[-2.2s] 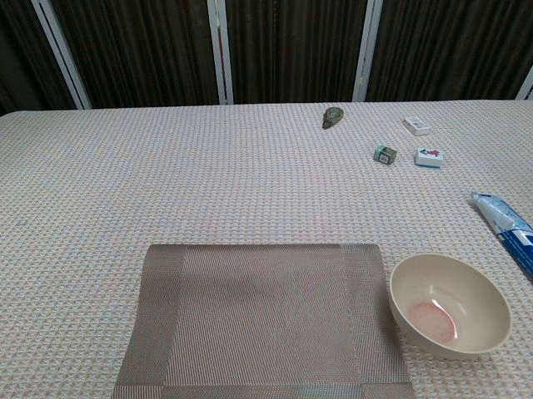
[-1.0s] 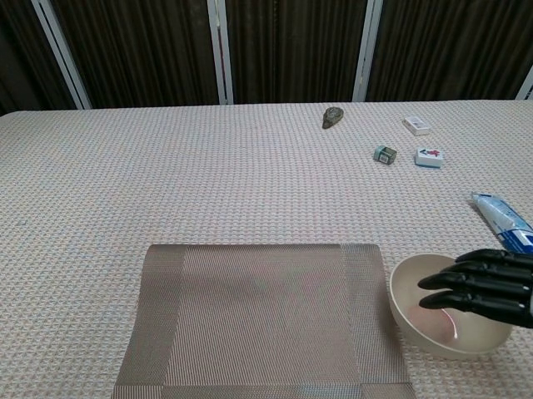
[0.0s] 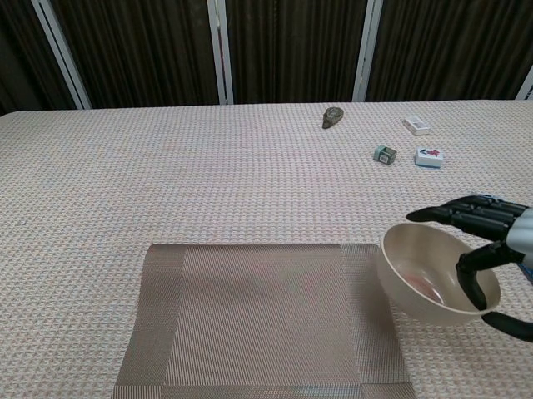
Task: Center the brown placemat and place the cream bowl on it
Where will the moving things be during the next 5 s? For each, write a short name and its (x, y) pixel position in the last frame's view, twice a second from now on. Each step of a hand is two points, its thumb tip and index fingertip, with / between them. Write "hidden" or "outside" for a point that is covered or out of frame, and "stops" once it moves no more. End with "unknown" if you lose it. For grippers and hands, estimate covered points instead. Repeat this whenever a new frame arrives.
cream bowl: (438, 274) (469, 142) (508, 136) (502, 169) (509, 170) stops
left robot hand: outside outside outside outside outside (7, 352)/(30, 298) (52, 397)/(97, 381) (121, 397)/(151, 397) (136, 397)/(158, 397) (144, 397)/(164, 397) (139, 397)/(156, 397)
right robot hand: (485, 317)/(482, 307) (496, 180)/(496, 167) (531, 161)/(530, 149) (531, 179)/(531, 137) outside outside outside outside outside outside outside

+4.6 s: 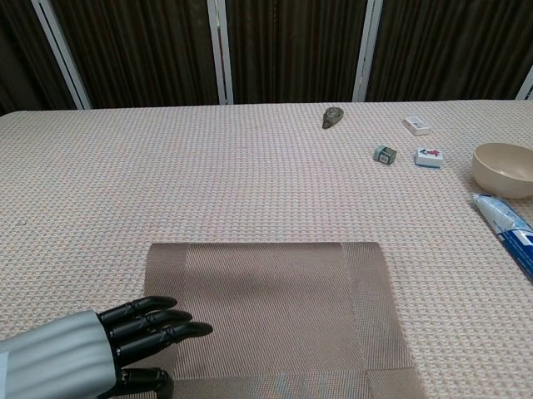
brown placemat: (269, 318) (266, 318) (267, 318) (270, 316) (266, 262) (214, 248) (192, 247) (195, 254) stops
left robot hand: (146, 397)/(165, 397) (137, 397)/(153, 397) (133, 397)/(139, 397) (152, 340)/(161, 339) (142, 126)/(147, 118) (72, 139)/(50, 86) outside outside outside outside outside
right robot hand: outside outside outside outside outside outside outside (483, 266)/(423, 183) (393, 319)/(297, 241) (357, 319)/(270, 251) (336, 319)/(253, 252)

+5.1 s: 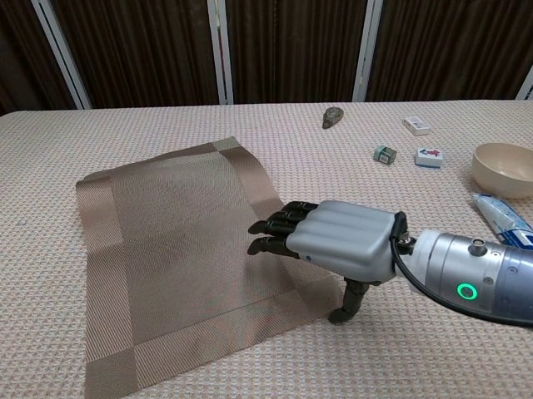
brown placemat: (195, 254) (190, 251) (190, 251) (191, 253) (244, 269) (380, 284) (398, 244) (383, 243) stops
left robot hand: outside outside outside outside outside outside outside outside (0, 229)/(0, 162) (80, 261)/(123, 208) (150, 278)/(198, 238)
right robot hand: (331, 319)/(249, 252) (303, 298)/(245, 250) (314, 292)/(284, 268) (320, 288)/(311, 281) (392, 282)/(383, 276) (528, 217)/(524, 210) (501, 123)/(478, 109) (528, 79)/(506, 31) outside outside outside

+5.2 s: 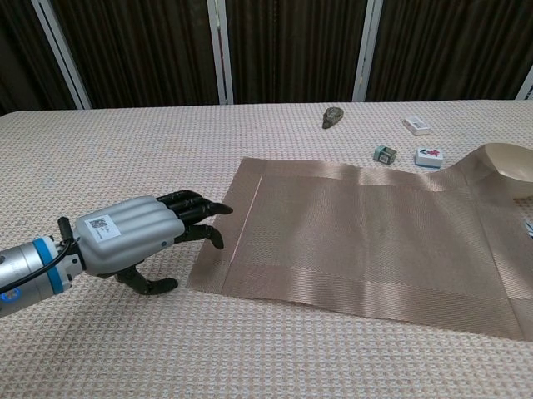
brown placemat: (380, 243) (382, 243) (381, 244) (371, 248) (350, 256) (297, 283) (278, 288) (274, 291) stops
left robot hand: (175, 283)/(221, 247) (194, 284)/(235, 259) (204, 282)/(234, 267) (207, 285)/(218, 279) (183, 289)/(195, 282) (110, 330)/(126, 321) (80, 350)/(102, 336) (33, 326)/(111, 226) outside outside outside

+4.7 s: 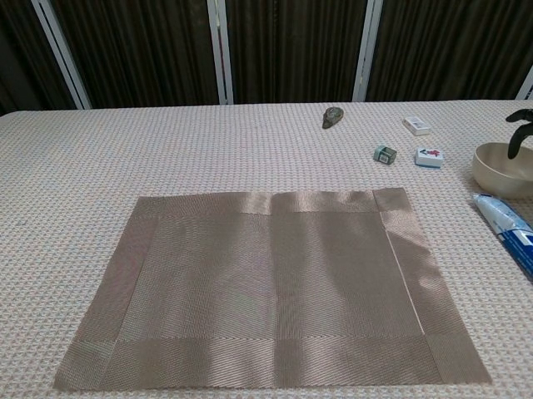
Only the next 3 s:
cream bowl: (509, 170) (511, 171) (492, 148) (392, 147) (310, 193) (253, 240) (257, 248)
right robot hand: (531, 191)/(511, 156) (520, 197)/(516, 172) (499, 178)/(499, 155) (413, 183)/(409, 161) (341, 227)/(336, 211) (296, 271)/(274, 251) (326, 283)/(229, 220)

